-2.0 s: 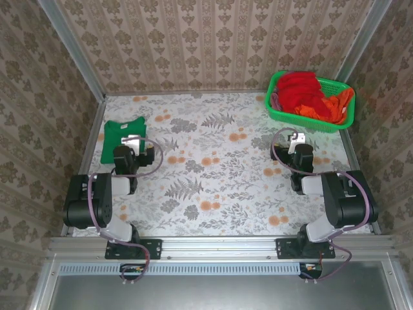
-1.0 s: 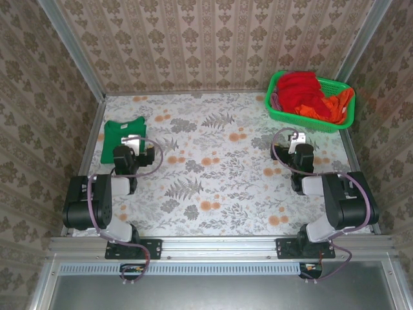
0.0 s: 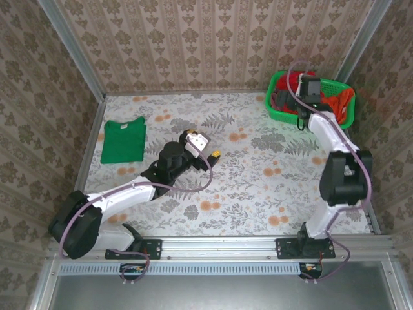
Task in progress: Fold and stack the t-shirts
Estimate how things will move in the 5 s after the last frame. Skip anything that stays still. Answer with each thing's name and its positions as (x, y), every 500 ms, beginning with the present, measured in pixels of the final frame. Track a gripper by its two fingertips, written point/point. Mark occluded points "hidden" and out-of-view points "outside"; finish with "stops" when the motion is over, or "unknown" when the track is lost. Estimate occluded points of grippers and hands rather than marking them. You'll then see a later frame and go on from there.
red t-shirt: (301, 93) (301, 93) (300, 88) (282, 78) (246, 87) (218, 120) (219, 163) (219, 163) (219, 163) (232, 129) (243, 114)
left gripper: (190, 131)/(217, 153) (192, 133)/(219, 155) (192, 133)/(219, 155) (186, 134)/(216, 150) (173, 138)/(204, 149) (158, 147)/(188, 153) (154, 163)/(180, 167) (172, 180)/(191, 185) (190, 196)/(202, 202) (176, 145)/(179, 147) (180, 151)/(183, 154)
right gripper: (279, 94)/(300, 92) (282, 93)/(298, 91) (292, 67)/(299, 65) (284, 38)/(287, 34) (249, 33)/(252, 27) (246, 47)/(249, 40) (262, 123)/(268, 114) (253, 130)/(257, 123) (243, 137)/(247, 133) (274, 83)/(277, 80) (271, 50)/(274, 45)

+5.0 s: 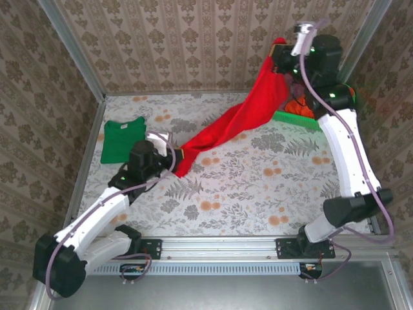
red t-shirt: (243, 114) (212, 118) (210, 144) (208, 153) (207, 155) (211, 154) (219, 150) (226, 147) (228, 146) (232, 120) (240, 127)
left gripper: (180, 151)/(183, 154) (223, 167)/(225, 171) (206, 155)/(228, 162) (165, 151)/(177, 155) (175, 163)/(184, 169) (187, 176)/(190, 179) (197, 182)/(200, 184) (206, 187)/(209, 190) (209, 172)/(212, 175) (177, 118)/(181, 121) (159, 96)/(162, 99)
right gripper: (271, 50)/(274, 45) (201, 62)/(201, 57) (216, 68)/(217, 61) (220, 135)/(224, 126) (227, 181)/(229, 173) (242, 179)/(243, 176) (255, 160)/(256, 157) (267, 141)/(269, 138) (272, 137)/(274, 133) (291, 91)/(295, 87) (292, 74)/(296, 68)

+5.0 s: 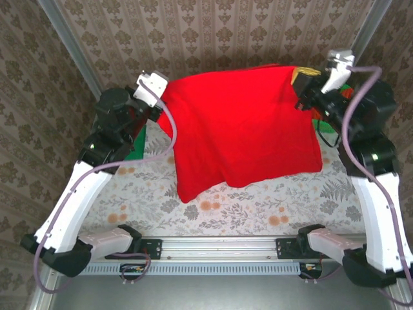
red t-shirt: (240, 127) (213, 86) (202, 104) (211, 136) (214, 125) (212, 110) (210, 85) (206, 69) (218, 136) (215, 141) (215, 141)
left gripper: (159, 96)/(162, 99) (140, 46)/(144, 49) (137, 84)/(142, 86) (137, 112)/(142, 116) (114, 75)/(120, 84) (113, 59)/(120, 68) (129, 32)/(135, 37) (135, 47)/(143, 52) (169, 159)/(182, 169) (151, 156)/(163, 162) (149, 170)/(158, 176)
right gripper: (292, 74)/(296, 68) (271, 32)/(274, 27) (276, 77)/(279, 71) (283, 107)/(286, 101) (310, 77)/(315, 70) (315, 62)/(321, 56) (292, 35)/(296, 29) (286, 48)/(290, 42) (255, 159)/(258, 151) (221, 164)/(223, 156) (181, 172)/(186, 166)

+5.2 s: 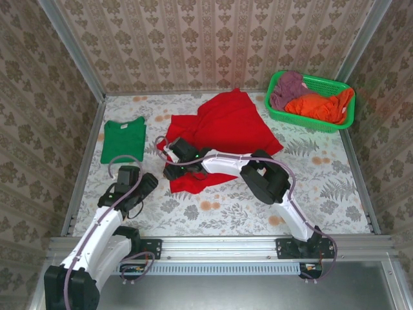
left gripper: (148, 175)/(156, 181) (157, 178)/(163, 183) (166, 181)/(170, 185) (171, 187)/(174, 189) (160, 202)/(163, 204) (161, 193)/(166, 195) (165, 178)/(173, 179) (169, 166)/(178, 167) (170, 167)/(176, 169) (168, 168)/(171, 170) (165, 170)/(168, 172)
right gripper: (165, 176)/(171, 170) (177, 166)/(182, 160) (190, 157)/(193, 150) (201, 148)/(203, 140) (208, 142)/(210, 134) (215, 141)/(217, 132) (222, 142)/(225, 132) (229, 142)/(232, 133) (241, 142)/(245, 133) (261, 141)/(266, 133) (270, 144)/(276, 137)

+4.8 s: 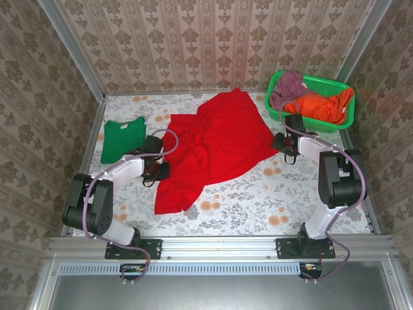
red t-shirt: (212, 148) (212, 148) (212, 148) (212, 148) (212, 148) (211, 142) (212, 133) (206, 124) (195, 75) (188, 88) (203, 140)
left gripper: (165, 170)/(168, 172) (165, 170)/(168, 172) (165, 170)/(168, 172) (165, 171)/(168, 173) (165, 171)/(168, 173) (155, 161)/(158, 163) (121, 112)/(125, 116) (120, 69)/(124, 73) (94, 23)/(98, 28) (100, 67)/(105, 72) (138, 159)/(143, 163)
right gripper: (272, 145)/(277, 137) (268, 142)/(275, 137) (269, 142)/(277, 139) (271, 142)/(277, 141) (271, 143)/(274, 141) (283, 137)/(286, 134) (316, 103)/(321, 98) (294, 77)/(297, 72) (297, 29)/(300, 25) (296, 66)/(299, 62) (284, 151)/(287, 148)

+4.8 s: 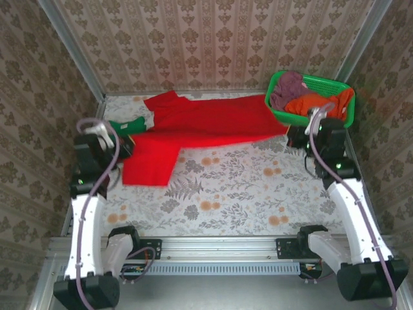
red t-shirt: (199, 131) (210, 152) stops
left gripper: (130, 137)/(134, 141) (152, 191)/(156, 195) (144, 172)/(154, 178) (157, 147)/(166, 153) (161, 149)/(170, 156) (159, 169)/(168, 177) (158, 186)/(165, 195) (155, 194)/(162, 200) (153, 202)/(159, 205) (151, 208)/(156, 209) (150, 205)/(155, 207)
right gripper: (286, 131)/(289, 127) (282, 181)/(285, 178) (274, 166)/(279, 157) (252, 148)/(257, 138) (245, 143)/(251, 134) (249, 148)/(254, 138) (252, 152)/(257, 142) (252, 153)/(257, 144) (253, 155)/(258, 145) (253, 156)/(258, 146) (260, 161)/(265, 151)

